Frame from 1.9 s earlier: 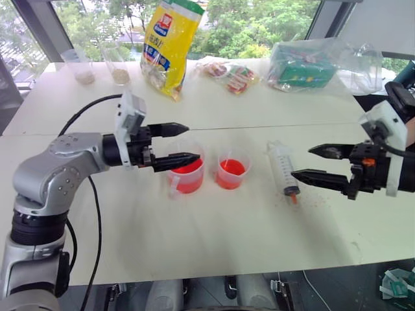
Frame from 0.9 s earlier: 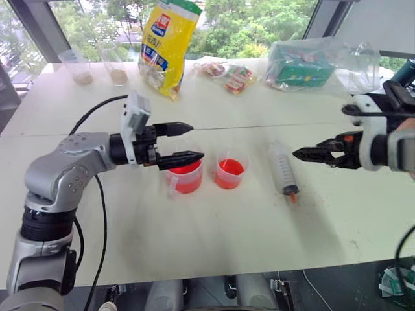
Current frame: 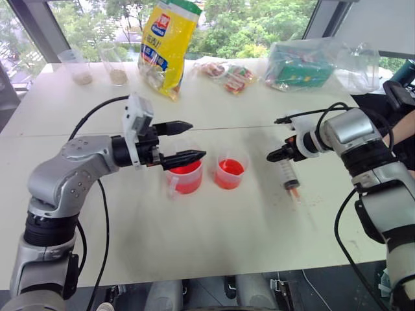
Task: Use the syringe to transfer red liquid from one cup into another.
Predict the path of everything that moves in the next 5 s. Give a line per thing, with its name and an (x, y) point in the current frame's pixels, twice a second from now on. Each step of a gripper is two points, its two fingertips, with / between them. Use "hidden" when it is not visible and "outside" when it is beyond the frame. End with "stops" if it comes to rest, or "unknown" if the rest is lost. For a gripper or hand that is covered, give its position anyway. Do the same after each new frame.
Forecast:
clear syringe with orange tip: (284, 167) (283, 124) (232, 93) (188, 116) (178, 146) (177, 151) (177, 151) (181, 147) (183, 145) (184, 139) (182, 141)
left gripper: (193, 126)/(207, 152) (188, 110)/(201, 137) (170, 89)/(184, 114) (153, 75)/(168, 99) (157, 82)/(171, 108) (155, 92)/(168, 120) (160, 98)/(172, 125) (173, 103)/(183, 122) (184, 112)/(185, 116) (185, 102)/(187, 106) (180, 99)/(184, 106)
right gripper: (280, 153)/(267, 158) (282, 109)/(267, 113) (237, 78)/(216, 84) (193, 101)/(171, 113) (183, 131)/(164, 146) (182, 137)/(164, 153) (181, 136)/(163, 153) (184, 133)/(166, 149) (186, 131)/(168, 146) (188, 128)/(171, 143) (187, 131)/(169, 146)

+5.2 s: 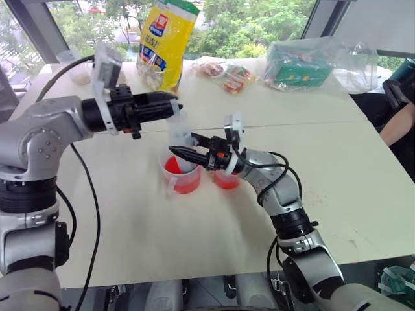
clear syringe with orange tip: (181, 141) (201, 132) (228, 117) (241, 119) (240, 121) (238, 124) (239, 126) (240, 129) (240, 128) (246, 117) (270, 115)
left gripper: (178, 97)/(183, 106) (178, 89)/(188, 109) (187, 82)/(198, 107) (209, 77)/(219, 107) (238, 82)/(245, 113) (250, 84)/(256, 112) (251, 90)/(254, 103) (250, 96)/(251, 99) (246, 95)/(248, 102) (222, 83)/(232, 109) (193, 93)/(203, 118)
right gripper: (186, 132)/(169, 148) (206, 123)/(187, 136) (235, 109)/(214, 118) (247, 109)/(227, 118) (245, 112)/(226, 124) (244, 114)/(224, 126) (245, 114)/(225, 125) (245, 113)/(225, 124) (245, 110)/(225, 121) (253, 100)/(232, 108) (276, 100)/(256, 104)

